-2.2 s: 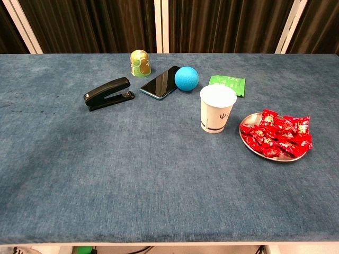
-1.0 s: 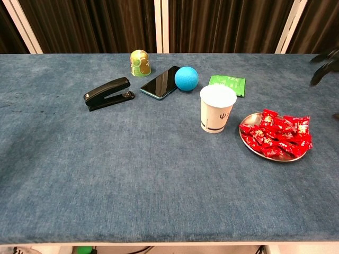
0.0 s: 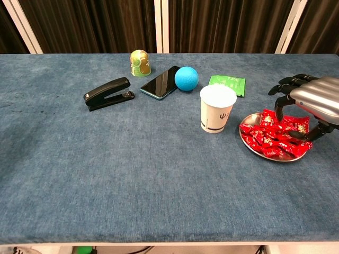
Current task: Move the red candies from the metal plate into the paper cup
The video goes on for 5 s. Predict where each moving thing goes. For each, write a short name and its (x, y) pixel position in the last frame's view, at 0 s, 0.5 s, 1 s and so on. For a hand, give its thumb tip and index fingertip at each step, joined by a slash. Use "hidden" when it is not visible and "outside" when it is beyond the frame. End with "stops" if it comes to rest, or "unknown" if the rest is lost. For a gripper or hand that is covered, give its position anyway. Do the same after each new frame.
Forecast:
red wrapped candy: (284, 126) (283, 128) (269, 91) (230, 83) hidden hidden hidden hidden hidden hidden hidden
red wrapped candy: (304, 147) (304, 147) (304, 147) (304, 147) (304, 147) (304, 147) (304, 147) (304, 147) (303, 147) (293, 113) (258, 92)
silver and black robot hand: (291, 134)/(279, 119) (288, 133)/(282, 122) (273, 98)/(268, 86) (234, 90)/(228, 77) (249, 93)/(229, 69) (315, 118)/(296, 99) (326, 146)/(308, 131) (311, 151)/(296, 138) (307, 153)/(297, 142) (297, 119)/(287, 109) (261, 98)/(252, 88)

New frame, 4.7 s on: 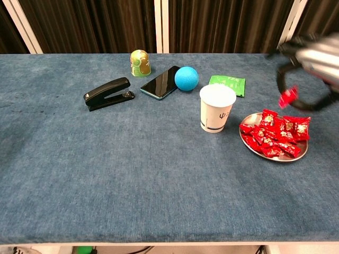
red wrapped candy: (289, 97) (238, 89) hidden hidden hidden hidden hidden hidden hidden hidden hidden
red wrapped candy: (302, 128) (302, 128) (302, 128) (302, 128) (302, 128) (303, 132) (303, 135) stops
silver and black robot hand: (292, 103)/(283, 93) (241, 94)/(232, 85) (241, 87)/(220, 68) (313, 114)/(293, 95) (322, 131)/(299, 109) (316, 137)/(296, 119) (314, 138)/(296, 122) (316, 141)/(297, 124) (313, 142)/(297, 129) (310, 142)/(300, 132) (307, 139)/(300, 130)

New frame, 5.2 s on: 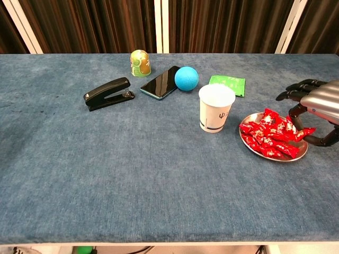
red wrapped candy: (305, 133) (285, 102) (241, 83) (217, 85) hidden hidden hidden hidden hidden hidden hidden
red wrapped candy: (269, 142) (269, 142) (269, 142) (269, 142) (269, 142) (269, 142) (269, 142) (268, 143) (269, 144) (273, 144) (275, 128)
silver and black robot hand: (306, 138)/(300, 129) (287, 106)/(282, 97) (245, 87)/(240, 77) (233, 86)/(222, 75) (264, 92)/(243, 76) (290, 129)/(269, 113) (288, 145)/(268, 130) (282, 149)/(264, 135) (277, 151)/(263, 139) (276, 150)/(267, 141) (277, 134)/(269, 123)

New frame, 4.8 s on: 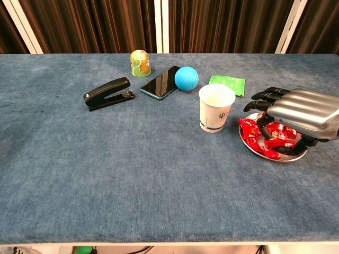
red wrapped candy: (275, 143) (276, 105) (230, 78) (216, 106) stops
red wrapped candy: (257, 127) (258, 127) (258, 127) (258, 127) (258, 127) (258, 127) (258, 127) (259, 127) (261, 129) (263, 129) (263, 106)
silver and black robot hand: (276, 149)/(269, 139) (279, 112)/(270, 99) (231, 84)/(226, 74) (225, 89)/(209, 77) (275, 92)/(256, 75) (286, 124)/(268, 108) (273, 129)/(255, 114) (266, 133)/(250, 119) (267, 135)/(254, 122) (269, 135)/(259, 124) (269, 112)/(259, 101)

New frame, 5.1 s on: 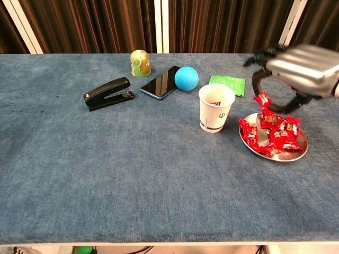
red wrapped candy: (263, 100) (218, 83) (213, 99) (208, 100) stops
red wrapped candy: (280, 135) (281, 135) (281, 135) (281, 135) (281, 135) (281, 135) (280, 135) (279, 136) (280, 134) (276, 106) (228, 83)
silver and black robot hand: (269, 106)/(258, 95) (223, 89)/(213, 77) (224, 94)/(206, 77) (289, 110)/(268, 91) (308, 138)/(287, 122) (297, 143)/(278, 128) (289, 140)/(274, 130) (286, 139)/(274, 131) (283, 137)/(276, 129) (280, 112)/(274, 102) (231, 87)/(225, 78)

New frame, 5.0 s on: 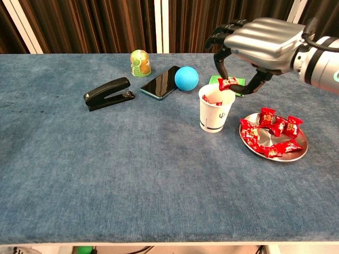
red wrapped candy: (228, 83) (221, 99) stops
red wrapped candy: (289, 147) (289, 147) (289, 147) (289, 147) (289, 147) (288, 147) (287, 143) (269, 120) (230, 88) (213, 95) (211, 96)
silver and black robot hand: (231, 87)/(225, 78) (226, 89)/(204, 71) (276, 99)/(256, 83) (307, 138)/(286, 122) (302, 151)/(283, 136) (294, 151)/(283, 139) (291, 147)/(285, 137) (273, 125)/(267, 115) (235, 93)/(229, 83) (223, 91)/(207, 76) (257, 90)/(238, 73)

